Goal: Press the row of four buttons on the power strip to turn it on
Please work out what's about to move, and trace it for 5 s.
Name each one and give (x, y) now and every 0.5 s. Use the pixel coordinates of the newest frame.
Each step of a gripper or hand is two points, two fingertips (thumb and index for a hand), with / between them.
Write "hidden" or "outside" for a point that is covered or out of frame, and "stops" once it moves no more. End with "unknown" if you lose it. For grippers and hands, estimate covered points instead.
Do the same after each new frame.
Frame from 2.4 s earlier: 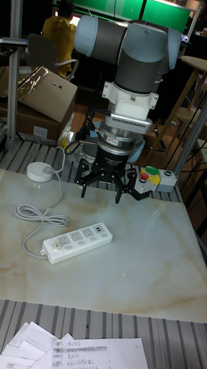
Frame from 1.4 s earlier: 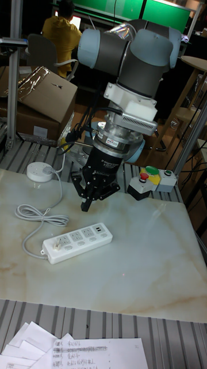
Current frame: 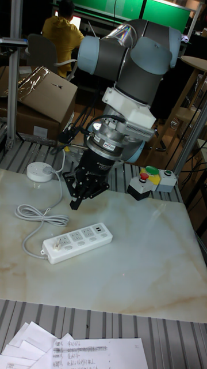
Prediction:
white power strip: (77, 243) (77, 247) (77, 251) (77, 255) (76, 261) (76, 266) (76, 268) (76, 268) (76, 268) (75, 265) (74, 263)
small cream plastic clip: (57, 245) (55, 247) (54, 249) (52, 251) (51, 254) (51, 257) (50, 257) (50, 257) (50, 257) (49, 256) (48, 256)
black two-finger gripper: (72, 208)/(75, 209) (73, 217)/(76, 218) (73, 226)/(76, 226) (74, 234)/(77, 234) (70, 243)/(73, 242) (68, 249)/(71, 248) (75, 247)/(77, 247) (71, 254)/(74, 253) (68, 260)/(71, 259) (65, 263)/(68, 262) (63, 265)/(65, 264)
human hand: outside outside outside (118, 253)/(102, 239) (125, 263)/(108, 251) (131, 271)/(113, 262) (134, 273)/(115, 266) (133, 272)/(115, 265) (132, 272)/(115, 265) (131, 275)/(114, 268) (130, 279)/(113, 271)

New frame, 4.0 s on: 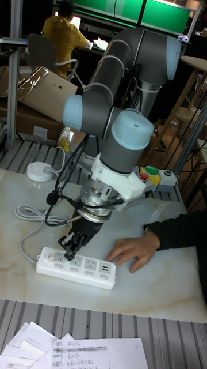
white power strip: (76, 268) (75, 265) (74, 263) (72, 260) stops
small cream plastic clip: (50, 257) (49, 256) (48, 256) (47, 255) (47, 255) (47, 255) (47, 255) (45, 255) (44, 255) stops
black two-finger gripper: (68, 260)/(71, 259) (65, 263)/(68, 262) (63, 265)/(65, 264) (60, 267)/(62, 266) (59, 266)/(61, 265) (58, 264)/(60, 264) (57, 263)/(60, 263) (57, 260)/(59, 259) (57, 261)/(60, 260) (57, 264)/(60, 263) (59, 265)/(61, 264)
human hand: (132, 272)/(115, 265) (131, 275)/(114, 268) (130, 279)/(113, 271) (130, 282)/(112, 275) (129, 282)/(112, 275) (129, 282)/(113, 276) stops

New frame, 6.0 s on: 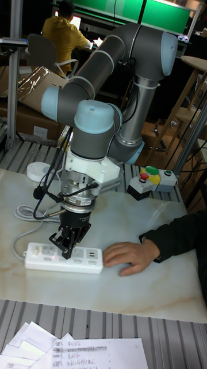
white power strip: (64, 257) (62, 257) (60, 257) (60, 257) (60, 256) (58, 255) (57, 254) (56, 253) (55, 252) (61, 254) (65, 255)
small cream plastic clip: (36, 251) (34, 250) (32, 250) (32, 249) (32, 249) (30, 248) (28, 247) (28, 247) (27, 246) (33, 247) (37, 248)
black two-finger gripper: (66, 258)/(68, 258) (64, 260)/(66, 260) (62, 262)/(64, 261) (61, 260)/(64, 259) (61, 257)/(63, 256) (66, 258)/(68, 258) (70, 260)/(72, 259) (70, 259)/(73, 259) (71, 259)/(73, 258) (75, 257)/(78, 256) (81, 256)/(84, 255)
human hand: (121, 275)/(104, 266) (120, 273)/(105, 264) (119, 272)/(105, 263) (119, 272)/(105, 264) (119, 273)/(105, 265) (116, 276)/(98, 268) (113, 279)/(93, 269) (112, 278)/(92, 268) (111, 277)/(91, 267) (116, 279)/(96, 269) (124, 281)/(107, 270)

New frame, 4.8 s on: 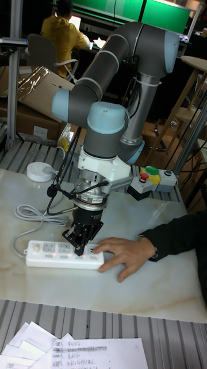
white power strip: (65, 255) (66, 255) (66, 255) (66, 255) (66, 255) (66, 255) (63, 250) (61, 244) stops
small cream plastic clip: (37, 248) (37, 249) (38, 249) (38, 249) (38, 249) (38, 249) (34, 279) (30, 308) stops
black two-finger gripper: (78, 255)/(81, 255) (85, 257)/(88, 256) (91, 259)/(94, 258) (96, 261)/(99, 260) (99, 263)/(101, 263) (98, 264)/(101, 264) (94, 262)/(97, 261) (89, 259)/(92, 259) (91, 247)/(94, 246) (90, 243)/(93, 242) (89, 241)/(92, 240)
human hand: (119, 281)/(100, 271) (132, 280)/(118, 270) (145, 279)/(136, 269) (152, 278)/(146, 268) stops

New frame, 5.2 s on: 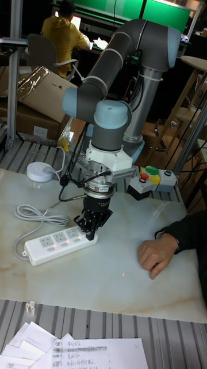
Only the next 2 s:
black two-finger gripper: (89, 240)/(92, 240) (84, 236)/(87, 235) (79, 231)/(82, 230) (79, 231)/(82, 230) (85, 237)/(87, 237)

